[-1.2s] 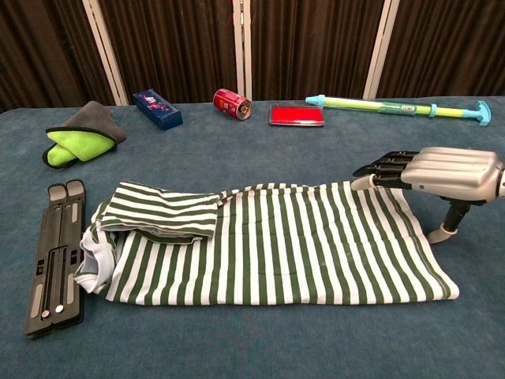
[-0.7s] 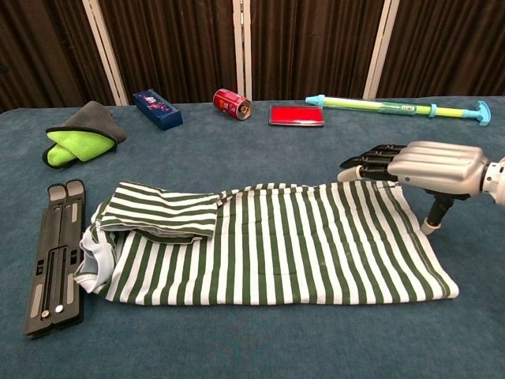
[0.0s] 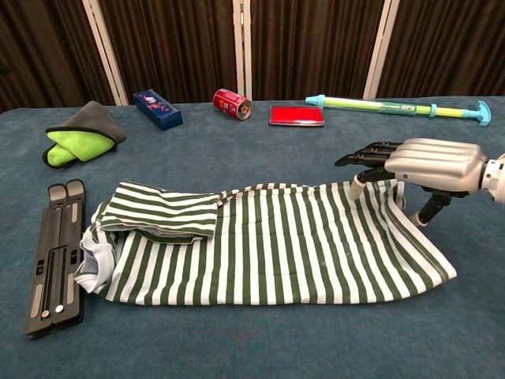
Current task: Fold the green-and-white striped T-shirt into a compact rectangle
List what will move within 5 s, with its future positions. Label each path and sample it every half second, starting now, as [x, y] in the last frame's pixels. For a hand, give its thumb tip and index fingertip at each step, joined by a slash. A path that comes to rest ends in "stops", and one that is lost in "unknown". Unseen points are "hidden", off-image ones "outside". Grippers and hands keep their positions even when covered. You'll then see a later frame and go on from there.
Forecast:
green-and-white striped T-shirt: [263, 246] [262, 246] [264, 246] [291, 243] [325, 241] [370, 239] [399, 238] [402, 236] [384, 234] [356, 231] [339, 229]
silver five-fingered robot hand: [411, 222]/[353, 197] [408, 221]/[379, 213] [415, 223]/[385, 215] [454, 217]/[421, 209] [492, 213]/[457, 206] [503, 211]/[495, 205] [503, 211]/[503, 204] [503, 200]/[491, 193] [480, 187]/[451, 179] [400, 170]/[375, 161] [345, 166]/[324, 154]

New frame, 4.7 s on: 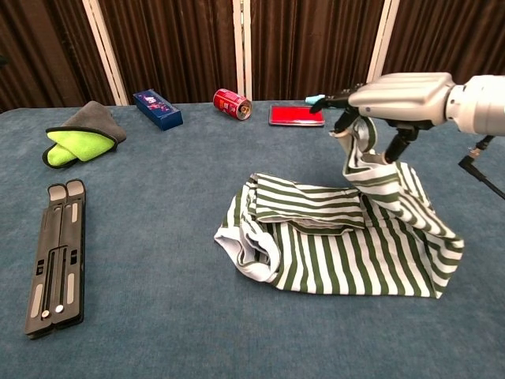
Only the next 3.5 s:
green-and-white striped T-shirt: [347, 229] [334, 228] [328, 229] [322, 229] stops
silver five-fingered robot hand: [371, 160]/[348, 150] [328, 171]/[309, 157] [294, 188]/[273, 173] [271, 194]/[251, 179] [266, 206]/[233, 179] [255, 189]/[198, 123] [324, 130]/[265, 41] outside

